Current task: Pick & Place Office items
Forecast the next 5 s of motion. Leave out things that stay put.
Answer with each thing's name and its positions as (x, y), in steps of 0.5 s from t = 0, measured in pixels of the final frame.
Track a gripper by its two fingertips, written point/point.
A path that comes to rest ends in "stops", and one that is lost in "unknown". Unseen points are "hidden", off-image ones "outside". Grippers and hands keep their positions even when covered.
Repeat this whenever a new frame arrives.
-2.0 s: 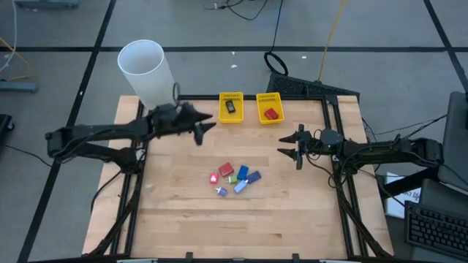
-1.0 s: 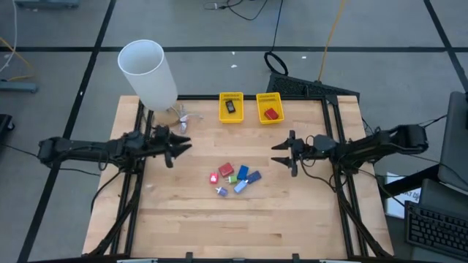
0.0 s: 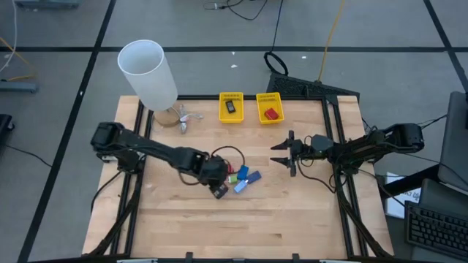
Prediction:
pink power adapter: hidden (214, 178) (214, 178) (214, 178) (214, 178) (215, 177) hidden (245, 154) (241, 150) (236, 146) (241, 150)
robot's left gripper: (216, 180)/(221, 185) (208, 178)/(219, 183) (203, 175)/(215, 181) (202, 175)/(215, 181) (207, 176)/(215, 180) (210, 177)/(216, 181) (214, 165)/(219, 169) (244, 152)/(247, 159) (248, 147)/(250, 154) (236, 136)/(237, 142) (247, 148)/(247, 154)
robot's right gripper: (270, 158)/(270, 149) (270, 159)/(270, 150) (270, 160)/(270, 151) (270, 160)/(270, 151) (270, 160)/(270, 151) (270, 160)/(270, 152) (270, 160)/(270, 152) (270, 160)/(270, 152) (271, 161)/(271, 153) (270, 160)/(270, 151) (257, 159)/(258, 147)

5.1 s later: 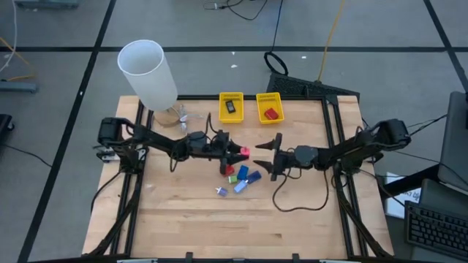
pink power adapter: (244, 152) (248, 156) (248, 155) (249, 155) (251, 156) (250, 158) (254, 154) (264, 147) (273, 140) stops
robot's left gripper: (249, 152)/(249, 157) (252, 155)/(252, 160) (252, 154)/(252, 160) (254, 154)/(254, 159) (255, 155)/(255, 160) (253, 148)/(253, 157) (232, 145)/(231, 157) (200, 134)/(203, 145) (189, 134)/(192, 145) stops
robot's right gripper: (253, 160)/(255, 147) (250, 161)/(252, 148) (250, 166)/(251, 155) (250, 166)/(251, 155) (251, 162)/(252, 154) (251, 163)/(252, 155) (255, 158)/(256, 150) (267, 153)/(267, 145) (274, 145)/(275, 137) stops

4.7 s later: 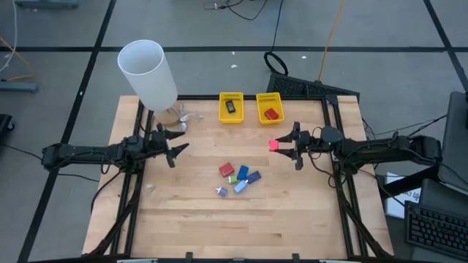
pink power adapter: (273, 145) (271, 140) (266, 121) (266, 104) (267, 100) (267, 100) (266, 102) (265, 103) stops
robot's right gripper: (275, 148)/(275, 140) (272, 143)/(273, 136) (265, 123)/(268, 118) (261, 105)/(265, 101) (263, 102)/(268, 99) (263, 102)/(268, 98) (263, 102)/(269, 98) (259, 103)/(264, 98) (250, 117)/(253, 111) (243, 138)/(244, 130) (241, 154)/(240, 146)

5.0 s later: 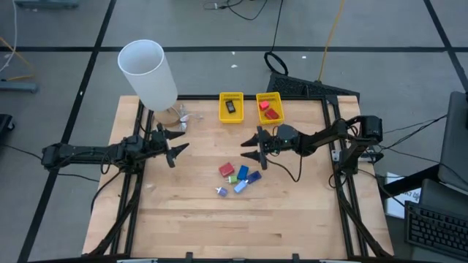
dark blue rectangular block: (253, 177) (253, 177) (253, 177) (253, 177) (254, 179) (254, 180) (257, 179) (261, 171) (270, 165) (277, 161) (280, 156)
robot's right gripper: (241, 154)/(240, 146) (242, 171)/(241, 163) (252, 185)/(250, 175) (258, 184)/(255, 172) (258, 185)/(257, 176) (258, 184)/(257, 177) (259, 184)/(258, 176) (264, 176)/(263, 168) (273, 169)/(272, 161) (283, 164)/(281, 157) (283, 160)/(283, 152)

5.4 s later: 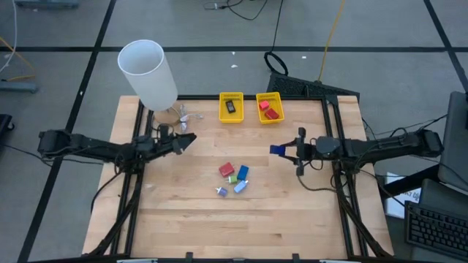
dark blue rectangular block: (277, 150) (272, 150) (271, 152) (271, 152) (271, 152) (271, 151) (269, 147) (257, 139) (241, 130) (227, 122) (224, 121)
robot's left gripper: (195, 134)/(197, 136) (224, 139)/(227, 144) (258, 148)/(261, 154) (268, 153)/(271, 160) (268, 153)/(271, 157) (268, 150)/(270, 152) (268, 145)/(269, 147) (252, 130)/(254, 132) (229, 123)/(231, 125) stops

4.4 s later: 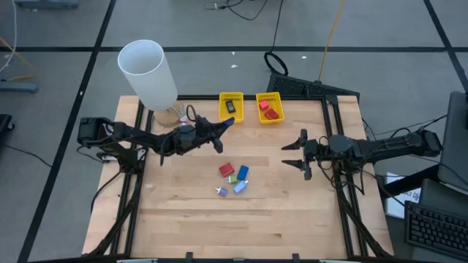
dark blue rectangular block: (228, 123) (225, 121) (221, 120) (220, 117) (222, 114) (224, 112) stops
robot's left gripper: (227, 124)/(228, 125) (226, 123)/(228, 125) (220, 119)/(222, 120) (221, 118)/(223, 119) (225, 110)/(227, 111) stops

